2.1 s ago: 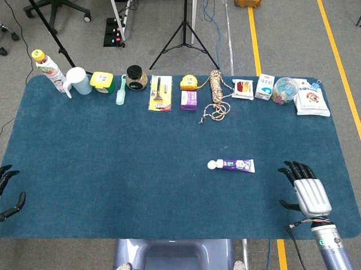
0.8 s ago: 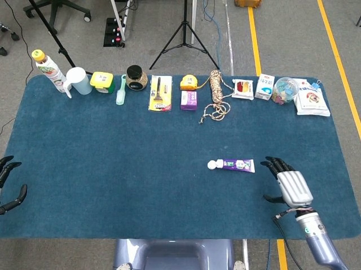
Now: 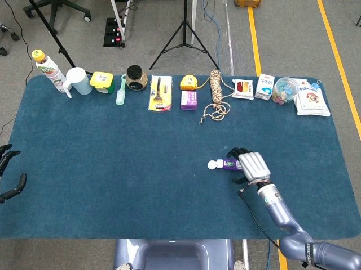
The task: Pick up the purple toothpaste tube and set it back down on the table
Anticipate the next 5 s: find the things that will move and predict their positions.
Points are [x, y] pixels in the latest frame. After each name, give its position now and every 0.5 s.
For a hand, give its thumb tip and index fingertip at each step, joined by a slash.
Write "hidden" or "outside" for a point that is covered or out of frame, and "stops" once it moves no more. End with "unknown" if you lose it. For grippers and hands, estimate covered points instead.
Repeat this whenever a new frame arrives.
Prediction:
purple toothpaste tube: [233, 165] [233, 165] [233, 165] [233, 165] [233, 164] [235, 162] [239, 161] [238, 162] [233, 164] [229, 165] [225, 165]
left robot hand: [25, 173]/[21, 152] [22, 173]/[17, 153] [19, 174]/[15, 153] [19, 174]/[14, 153] [19, 174]/[14, 153] [19, 174]/[15, 152] [23, 173]/[19, 151] [35, 171]/[33, 149] [69, 171]/[71, 148] [105, 175]/[112, 151] [140, 173]/[149, 151]
right robot hand: [232, 180]/[227, 156] [232, 176]/[227, 155] [232, 173]/[227, 158] [231, 171]/[228, 159] [232, 170]/[229, 158] [231, 168]/[232, 157] [233, 166]/[236, 156] [234, 167]/[235, 159] [231, 170]/[231, 161] [228, 170]/[227, 161] [224, 170]/[223, 161]

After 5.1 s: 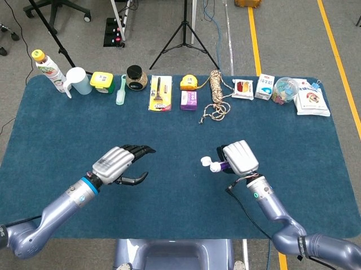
purple toothpaste tube: [225, 165] [225, 165] [226, 165] [226, 166] [225, 167] [226, 166] [226, 164] [226, 165] [223, 166] [216, 166] [212, 167]
left robot hand: [147, 172]/[156, 151] [171, 173]/[182, 150] [180, 174]/[190, 153] [186, 173]/[193, 155] [191, 173]/[198, 155] [197, 176]/[203, 157] [200, 179]/[207, 160] [198, 173]/[206, 151] [197, 169]/[206, 142] [206, 175]/[212, 146] [218, 179]/[221, 148]
right robot hand: [223, 170]/[222, 161] [222, 170]/[222, 161] [223, 170]/[223, 161] [222, 171]/[222, 162] [221, 172]/[221, 163] [222, 171]/[223, 162] [222, 168]/[223, 160] [220, 169]/[223, 160] [217, 170]/[221, 161] [208, 169]/[215, 160] [202, 167]/[211, 158]

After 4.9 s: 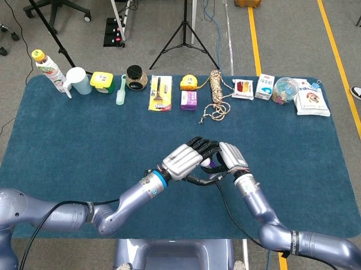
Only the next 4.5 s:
purple toothpaste tube: [212, 167] [211, 167] [209, 165] [209, 165] [219, 167] [233, 170] [237, 171] [233, 172] stops
left robot hand: [217, 179]/[220, 148] [219, 178]/[223, 146] [220, 177]/[224, 143] [220, 175]/[224, 142] [214, 169]/[217, 134] [185, 159]/[187, 124] [148, 155]/[147, 121] [114, 159]/[110, 125] [86, 168]/[74, 129] [62, 174]/[44, 134]
right robot hand: [202, 168]/[211, 158] [201, 166]/[210, 157] [200, 165]/[209, 155] [200, 164]/[209, 154] [210, 166]/[218, 156] [226, 171]/[230, 160] [235, 174]/[233, 155] [242, 173]/[234, 144] [263, 161]/[262, 143] [282, 160]/[285, 152]

